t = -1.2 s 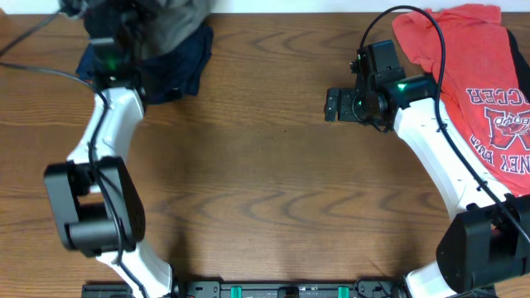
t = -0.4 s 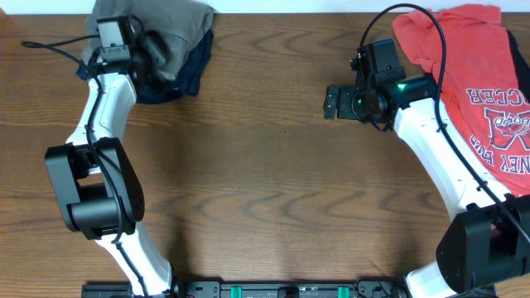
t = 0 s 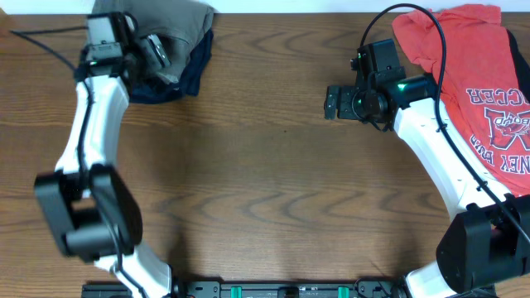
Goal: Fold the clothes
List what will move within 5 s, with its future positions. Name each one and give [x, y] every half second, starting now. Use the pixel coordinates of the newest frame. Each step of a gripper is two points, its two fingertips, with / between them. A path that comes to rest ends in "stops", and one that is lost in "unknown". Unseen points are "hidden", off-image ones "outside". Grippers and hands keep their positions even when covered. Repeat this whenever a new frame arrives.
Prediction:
robot's left gripper: [130, 60]/[160, 47] outside [142, 37]/[177, 40] [131, 30]/[169, 34] outside [96, 0]/[145, 6] [105, 24]/[152, 29] stops
robot's right gripper: [326, 105]/[365, 109] [326, 105]/[365, 109] [328, 105]/[367, 109] [329, 104]/[369, 106] [362, 76]/[412, 76] [386, 74]/[442, 75] [394, 73]/[451, 76] [403, 120]/[452, 127] [399, 154]/[443, 160] [393, 161]/[437, 165] [392, 163]/[434, 167]

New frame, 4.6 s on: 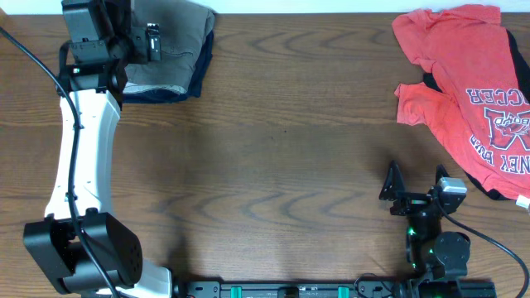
robot's left gripper: [106, 26]/[153, 31] [106, 26]/[153, 31] [106, 26]/[153, 31] [105, 31]/[153, 36] [118, 62]/[169, 69] [139, 146]/[185, 149] [143, 159]/[188, 163] [146, 165]/[190, 169] stops

